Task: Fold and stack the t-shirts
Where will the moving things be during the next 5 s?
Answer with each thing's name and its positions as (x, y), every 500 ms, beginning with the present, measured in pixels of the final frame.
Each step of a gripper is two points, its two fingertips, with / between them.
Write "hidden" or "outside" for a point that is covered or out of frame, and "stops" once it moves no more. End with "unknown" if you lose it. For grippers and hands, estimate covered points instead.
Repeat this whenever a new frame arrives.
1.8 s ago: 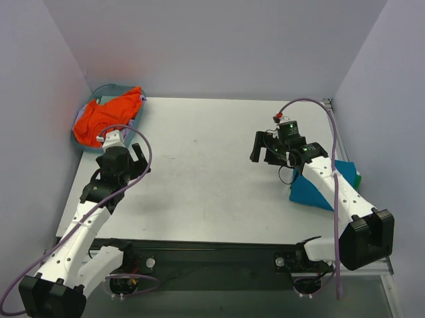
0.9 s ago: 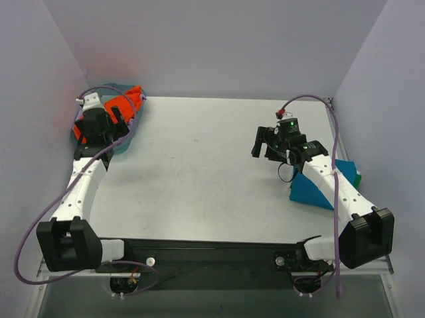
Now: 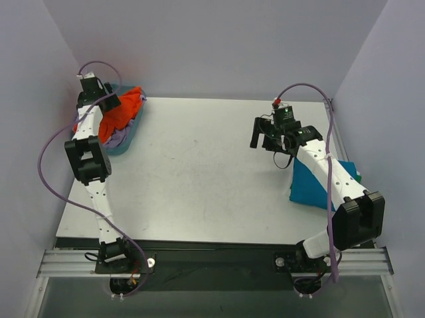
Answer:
orange t-shirt: (109, 117) (110, 117) (111, 111) (128, 119) (194, 162) (205, 170) (205, 170) (205, 170) (206, 170) (216, 149) (206, 160)
robot's left gripper: (102, 111)/(117, 103) (112, 111)/(112, 111) (100, 92)/(100, 92) (123, 76)/(123, 76) (150, 120)/(160, 115) (165, 165)/(177, 162) (181, 186)/(193, 185) (182, 191)/(194, 189) (189, 185)/(189, 185) (180, 118)/(180, 118) (132, 155)/(136, 151)
robot's right gripper: (251, 144)/(275, 148) (252, 147)/(275, 151) (253, 147)/(276, 150) (255, 149)/(279, 152) (257, 160)/(281, 163) (250, 172)/(272, 175) (242, 186)/(260, 189) (243, 194)/(257, 196) (245, 197)/(247, 197) (265, 141)/(268, 141) (286, 165)/(288, 165)

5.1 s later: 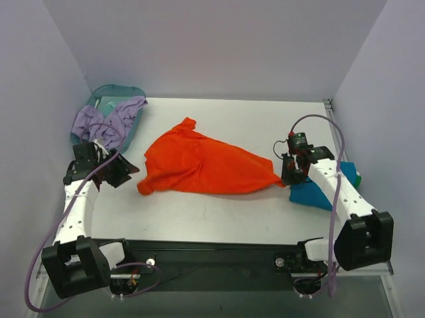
orange t-shirt: (203, 164) (205, 170) (205, 170) (205, 170) (205, 170) (205, 169) (200, 165) (192, 136) (182, 112) (177, 142) (202, 127)
robot's left gripper: (131, 175)/(138, 167) (172, 167)/(182, 165) (180, 163)/(191, 163) (180, 162)/(186, 162) (184, 161)/(188, 161) (187, 160)/(187, 160) (171, 136)/(171, 136) (114, 92)/(114, 92) (63, 33)/(63, 33) (84, 9)/(84, 9) (140, 56)/(140, 56)
robot's right gripper: (284, 182)/(286, 183) (269, 190)/(271, 190) (266, 190)/(268, 190) (267, 190)/(269, 190) (266, 188)/(269, 188) (267, 184)/(269, 185) (271, 167)/(274, 168) (288, 143)/(291, 143) (316, 111)/(319, 111) (306, 105)/(309, 105) (292, 112)/(295, 112)

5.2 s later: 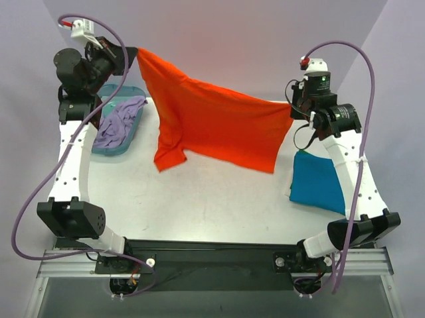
orange t-shirt: (212, 119) (189, 96) (185, 137) (218, 163) (232, 174) (232, 174) (224, 173) (211, 169) stops
robot's left gripper: (136, 48)/(136, 48) (87, 9)/(87, 9) outside (176, 116)/(182, 111) (190, 119)/(198, 117) (190, 153)/(199, 149) (178, 158)/(186, 152) (157, 149)/(167, 144) (158, 142)/(169, 137) (153, 149)/(164, 144) (152, 147)/(163, 143)
robot's right gripper: (295, 107)/(298, 107) (337, 98)/(341, 98) (316, 92)/(319, 92) (278, 137)/(295, 138) (270, 138)/(289, 141) (266, 158)/(284, 163) (264, 163)/(283, 169) (258, 164)/(276, 169) (253, 171)/(271, 176) stops

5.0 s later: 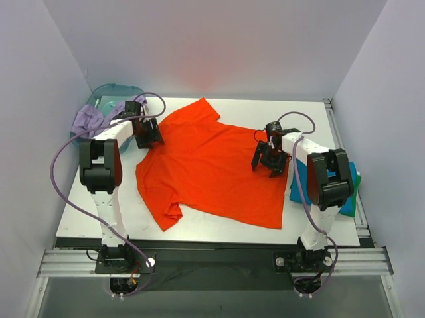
orange t-shirt: (209, 168) (209, 168) (209, 168) (209, 166) (211, 159) (212, 155) stops
robot's left gripper: (152, 147)/(163, 143) (150, 146)/(161, 142) (159, 140)/(170, 136) (166, 150)/(177, 146) (169, 140)/(180, 136) (173, 135)/(184, 132) (177, 141)/(189, 138) (171, 166)/(183, 163) (175, 155)/(187, 152) (165, 158)/(179, 155) (164, 192)/(172, 190)
robot's right gripper: (255, 170)/(271, 176) (255, 169)/(271, 176) (256, 167)/(272, 173) (256, 169)/(272, 175) (254, 165)/(270, 172) (254, 153)/(270, 159) (251, 165)/(268, 170) (254, 179)/(270, 184) (255, 177)/(271, 183) (253, 174)/(269, 180) (251, 171)/(267, 177)

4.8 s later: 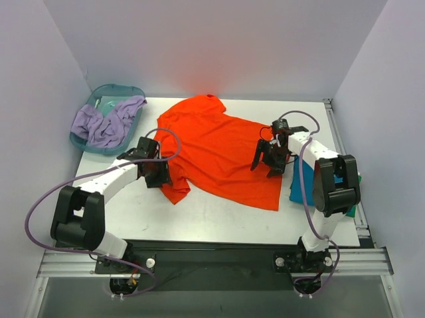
orange t-shirt: (213, 153) (213, 153) (213, 153) (213, 153) (211, 154) (211, 154) (211, 154) (211, 154) (210, 159) (208, 166) (207, 168)
robot's left gripper: (163, 186)/(172, 183) (168, 198)/(175, 196) (170, 201)/(177, 199) (171, 203)/(171, 203) (154, 203)/(154, 203) (147, 202)/(147, 202) (144, 198)/(144, 198) (143, 196)/(143, 196) (137, 191)/(137, 191) (130, 204)/(130, 204) (137, 185)/(137, 185)
robot's right gripper: (252, 169)/(268, 176) (251, 174)/(267, 180) (252, 176)/(269, 182) (255, 181)/(271, 187) (259, 196)/(275, 203) (264, 201)/(281, 207) (273, 208)/(283, 211) (275, 210)/(280, 211) (273, 215)/(276, 216) (274, 226)/(277, 227) (271, 215)/(274, 216)

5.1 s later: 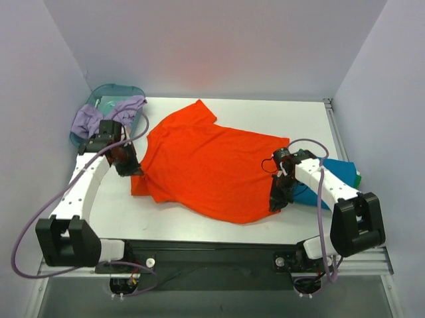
orange t-shirt: (208, 167) (209, 157) (210, 154) (210, 156) (211, 167) (212, 167) (211, 159) (212, 156) stops
robot's left gripper: (142, 173)/(142, 173) (148, 144)/(148, 144) (152, 134)/(152, 134) (150, 149)/(150, 149) (135, 173)/(135, 173) (136, 173)/(136, 173) (147, 148)/(147, 148) (156, 128)/(156, 128) (161, 130)/(161, 130) (165, 125)/(173, 122) (150, 148)/(159, 145)
robot's right gripper: (271, 210)/(274, 211) (273, 191)/(276, 192) (278, 185)/(280, 186) (275, 201)/(278, 202) (274, 225)/(277, 226) (275, 224)/(278, 225) (276, 201)/(278, 202) (278, 186)/(280, 187) (280, 180)/(283, 182) (277, 173)/(286, 178) (267, 181)/(276, 185)

